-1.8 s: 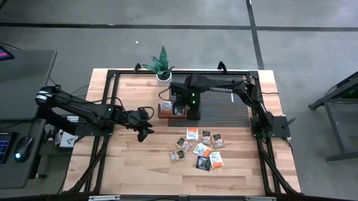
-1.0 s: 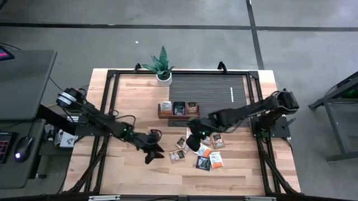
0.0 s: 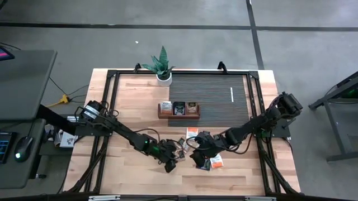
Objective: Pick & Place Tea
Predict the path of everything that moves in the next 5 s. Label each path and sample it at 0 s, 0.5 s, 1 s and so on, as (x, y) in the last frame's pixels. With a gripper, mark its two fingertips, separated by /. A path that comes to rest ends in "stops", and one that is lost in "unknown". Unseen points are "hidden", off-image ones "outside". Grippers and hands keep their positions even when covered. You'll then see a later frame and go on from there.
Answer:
tan tea packet: (177, 156) (177, 156) (177, 156) (177, 156) (178, 156) (178, 157) (182, 145) (195, 123) (200, 96) (189, 91) (189, 91)
robot's left gripper: (174, 156)/(177, 162) (174, 154)/(176, 160) (174, 154)/(177, 160) (176, 155)/(178, 161) (176, 158)/(177, 164) (172, 149)/(173, 155) (165, 142)/(166, 149) (161, 142)/(161, 148) (157, 140)/(156, 145) (156, 139)/(154, 144) (158, 136)/(156, 140)
robot's right gripper: (190, 157)/(193, 153) (186, 153)/(190, 151) (185, 156)/(189, 155) (182, 157)/(186, 156) (185, 157)/(185, 157) (185, 157)/(185, 157) (185, 148)/(185, 148) (202, 124)/(202, 124) (206, 95)/(206, 95) (194, 90)/(194, 90) (195, 88)/(195, 88)

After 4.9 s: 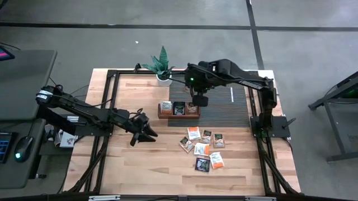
tan tea packet: (189, 89) (190, 99) (191, 107) (191, 108) hidden hidden (191, 108) stops
robot's left gripper: (158, 137)/(156, 141) (159, 133)/(158, 137) (160, 132)/(158, 136) (160, 132)/(159, 135) (160, 133)/(160, 136) (164, 137)/(164, 140) (176, 146)/(177, 149) (182, 146)/(184, 150) (181, 143)/(184, 147) (181, 141)/(184, 145) (181, 139)/(184, 142)
robot's right gripper: (195, 88)/(195, 88) (194, 99)/(194, 99) (196, 105)/(196, 105) (197, 109)/(196, 107) (197, 111)/(197, 108) (196, 130)/(196, 130) (191, 144)/(191, 144) (192, 149)/(192, 149) (191, 148)/(191, 148) (192, 150)/(192, 150) (193, 150)/(193, 150)

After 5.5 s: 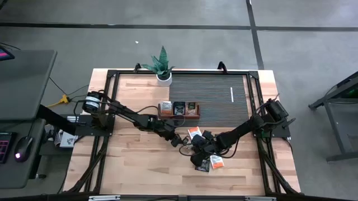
tan tea packet: (188, 145) (188, 145) (189, 145) (189, 146) (191, 135) (190, 115) (190, 107) stops
robot's left gripper: (180, 140)/(183, 143) (185, 145)/(188, 148) (185, 148)/(185, 148) (184, 149)/(184, 149) (187, 137)/(187, 137) (187, 117)/(187, 117) (185, 107)/(185, 107) (190, 106)/(190, 106) (187, 104)/(187, 104) stops
robot's right gripper: (193, 150)/(193, 150) (193, 150)/(193, 150) (192, 151)/(192, 151) (193, 148)/(193, 147) (210, 129)/(211, 129) (224, 117)/(224, 116) (225, 116)/(225, 116) stops

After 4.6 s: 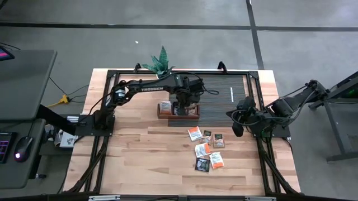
tan tea packet: (206, 137) (206, 137) (206, 137) (206, 137) hidden hidden hidden hidden (207, 122) stops
robot's left gripper: (187, 104)/(187, 104) (188, 102)/(188, 106) (191, 110)/(191, 114) (200, 133)/(200, 133) (210, 141)/(210, 141) (210, 141)/(210, 141) (208, 143)/(208, 143) (205, 144)/(205, 144) (205, 141)/(205, 141) (211, 127)/(211, 127) (211, 122)/(211, 122)
robot's right gripper: (226, 115)/(226, 115) (226, 115)/(226, 115) (227, 117)/(227, 117) (232, 116)/(232, 116) (235, 111)/(235, 111) (225, 117)/(225, 117) (220, 120)/(220, 120) stops

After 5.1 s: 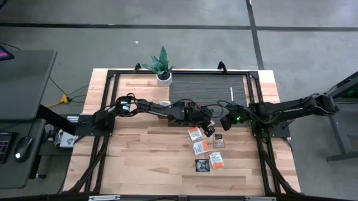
tan tea packet: (208, 122) (208, 122) hidden (208, 124) (209, 125) (210, 125) (212, 131) (212, 139) stops
robot's left gripper: (211, 122)/(211, 122) (209, 124)/(209, 124) (213, 123)/(213, 123) (212, 119)/(212, 119) (212, 122)/(212, 122) (209, 127)/(209, 127) (209, 136)/(209, 136) (202, 150)/(202, 150) stops
robot's right gripper: (220, 120)/(220, 120) (220, 120)/(220, 120) (220, 120)/(220, 120) (223, 119)/(223, 119) (222, 116)/(222, 116) (223, 115)/(223, 115) (224, 117)/(224, 117) (225, 130)/(225, 130) (218, 136)/(220, 135) (212, 142)/(215, 140) (213, 141)/(213, 141)

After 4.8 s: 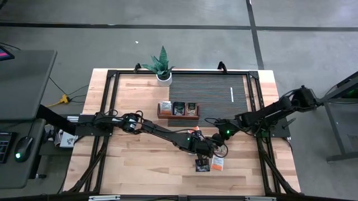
tan tea packet: (211, 141) (211, 141) (211, 141) (208, 136) (201, 122) (195, 110) (193, 110) stops
robot's left gripper: (201, 149)/(201, 149) (202, 149)/(202, 150) (204, 139)/(205, 145) (199, 132)/(200, 138) (187, 128)/(189, 133) (180, 133)/(181, 137) (180, 138)/(181, 141) stops
robot's right gripper: (212, 143)/(214, 141) (213, 142)/(213, 142) (212, 140)/(212, 140) (209, 133)/(209, 133) (205, 120)/(205, 120) (200, 107)/(200, 107) (195, 105)/(195, 105) (195, 106)/(195, 106) (195, 107)/(195, 107) (195, 108)/(195, 105) (197, 104)/(198, 100)

